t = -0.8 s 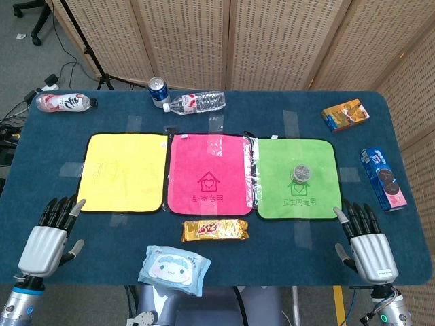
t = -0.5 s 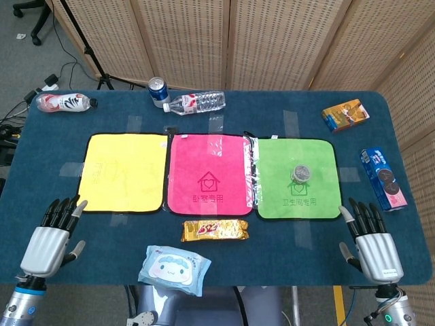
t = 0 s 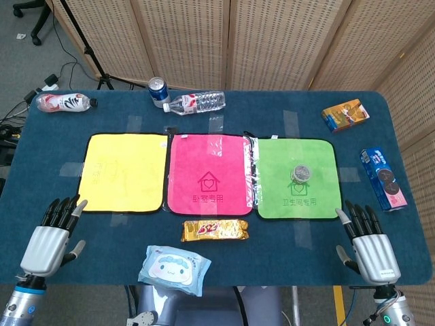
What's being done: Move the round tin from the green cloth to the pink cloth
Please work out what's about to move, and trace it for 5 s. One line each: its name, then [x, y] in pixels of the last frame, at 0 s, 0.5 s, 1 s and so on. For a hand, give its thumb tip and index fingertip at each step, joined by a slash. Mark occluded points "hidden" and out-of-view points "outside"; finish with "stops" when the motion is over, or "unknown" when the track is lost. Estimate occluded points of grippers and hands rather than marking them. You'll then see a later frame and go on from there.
round silver tin: [301, 174] [301, 174] [301, 174] [301, 174] [301, 174] [301, 174] [301, 174] [300, 174] [292, 175] [279, 179] [265, 182]
left robot hand: [84, 241]/[86, 201] [84, 242]/[87, 201] [86, 242]/[89, 202] [86, 241]/[90, 201] [88, 240]/[92, 200] [89, 240]/[93, 200] [89, 240]/[93, 200] [92, 242]/[97, 203] [94, 244]/[99, 204] stops
right robot hand: [338, 247]/[336, 209] [333, 249]/[331, 212] [322, 250]/[321, 212] [300, 218]/[298, 175] [308, 186]/[315, 154] [305, 190]/[311, 160] [298, 194]/[302, 166] [294, 196]/[300, 168] [286, 197]/[293, 168] [273, 201]/[279, 172] [259, 206]/[263, 177]

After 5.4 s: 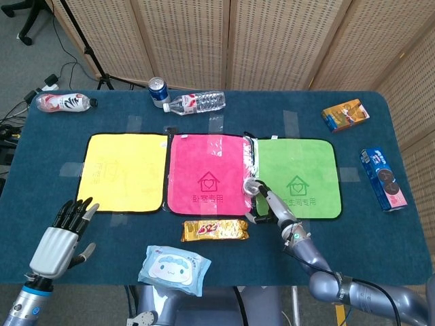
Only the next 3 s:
round silver tin: [252, 187] [236, 191] [221, 196] [212, 199] stops
right robot hand: [246, 214]/[249, 183] [231, 219]/[235, 188] [216, 225]/[219, 193] [214, 224]/[216, 191] [251, 213]/[251, 177] [291, 232]/[286, 195] [332, 253]/[326, 218]

